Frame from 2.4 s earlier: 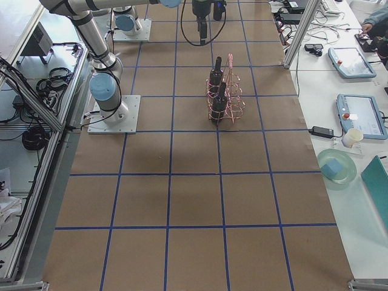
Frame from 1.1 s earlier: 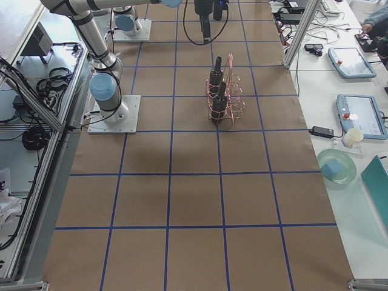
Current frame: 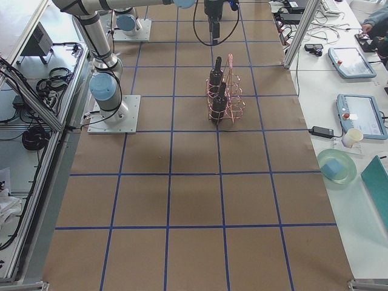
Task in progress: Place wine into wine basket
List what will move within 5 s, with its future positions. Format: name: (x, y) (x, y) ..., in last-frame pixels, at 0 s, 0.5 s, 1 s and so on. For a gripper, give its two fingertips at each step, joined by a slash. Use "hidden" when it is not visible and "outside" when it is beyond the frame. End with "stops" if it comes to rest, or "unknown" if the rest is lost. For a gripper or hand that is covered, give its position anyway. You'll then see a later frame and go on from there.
robot's left gripper: outside outside outside outside outside outside outside outside outside outside (209, 5)/(209, 7)
robot's right gripper: (212, 33)/(215, 45) (213, 34)/(216, 47) (212, 35)/(216, 47) (213, 36)/(215, 48) (213, 37)/(214, 49) (212, 43)/(213, 49) (212, 46)/(212, 46) (212, 45)/(212, 46) (212, 40)/(213, 49) stops

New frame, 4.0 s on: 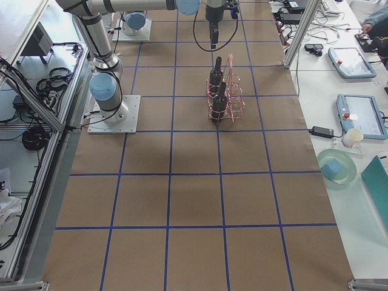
dark wine bottle: hidden hidden hidden (199, 36) (194, 41) (189, 46) (187, 48) stops
robot's left gripper: outside outside (208, 6)/(208, 9) (199, 19)/(198, 22) (190, 27)/(188, 30) (188, 30)/(186, 33) (188, 29)/(186, 34) (195, 16)/(192, 24) outside outside outside
robot's right gripper: (212, 40)/(213, 49) (212, 40)/(212, 50) (211, 41)/(212, 50) (211, 41)/(212, 51) (211, 41)/(212, 51) (211, 41)/(211, 51) (210, 41)/(211, 51) (210, 40)/(210, 50) (202, 32)/(203, 41) (191, 22)/(191, 30) (187, 19)/(186, 26)

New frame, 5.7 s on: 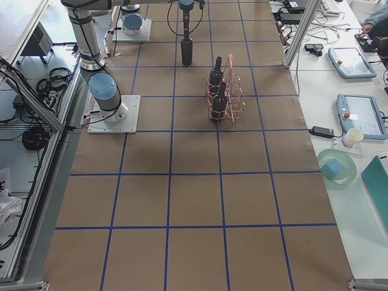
dark wine bottle: (187, 49) (187, 49) (187, 49) (187, 49) (187, 48) (188, 46) (190, 44) (194, 54) (199, 65) (205, 68) (211, 71)
robot's right gripper: (186, 25)/(185, 32) (186, 27)/(186, 34) (186, 28)/(186, 35) (187, 29)/(186, 35) (186, 31)/(186, 35) (188, 29)/(188, 32) (188, 26)/(188, 30) (192, 36)/(192, 40) (199, 45)/(199, 50) (209, 47)/(209, 52) (213, 50)/(213, 55)

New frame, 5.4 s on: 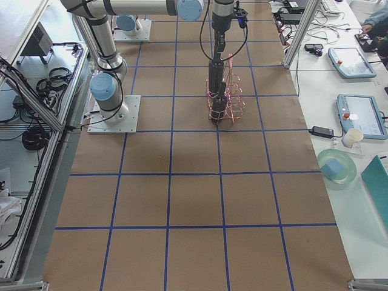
dark wine bottle: (216, 73) (216, 75) (217, 77) (217, 79) (217, 81) (218, 82) (217, 84) (216, 85) (218, 87) stops
robot's right gripper: (216, 53)/(216, 57) (218, 58)/(219, 62) (219, 59)/(219, 64) (218, 60)/(218, 65) (219, 63)/(220, 68) (220, 65)/(220, 70) (219, 68)/(219, 72) (218, 69)/(218, 74) (220, 72)/(220, 77) (219, 74)/(219, 78) (218, 76)/(218, 81)

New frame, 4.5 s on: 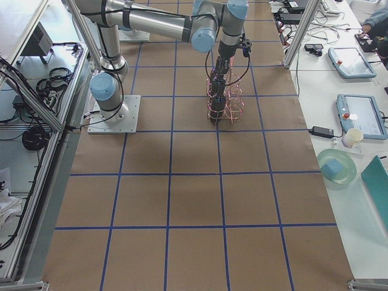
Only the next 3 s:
robot's right gripper: (219, 74)/(219, 78) (218, 76)/(218, 80) (219, 73)/(219, 81) (217, 59)/(218, 73) (205, 40)/(205, 53) (200, 32)/(200, 45) (200, 33)/(200, 45)

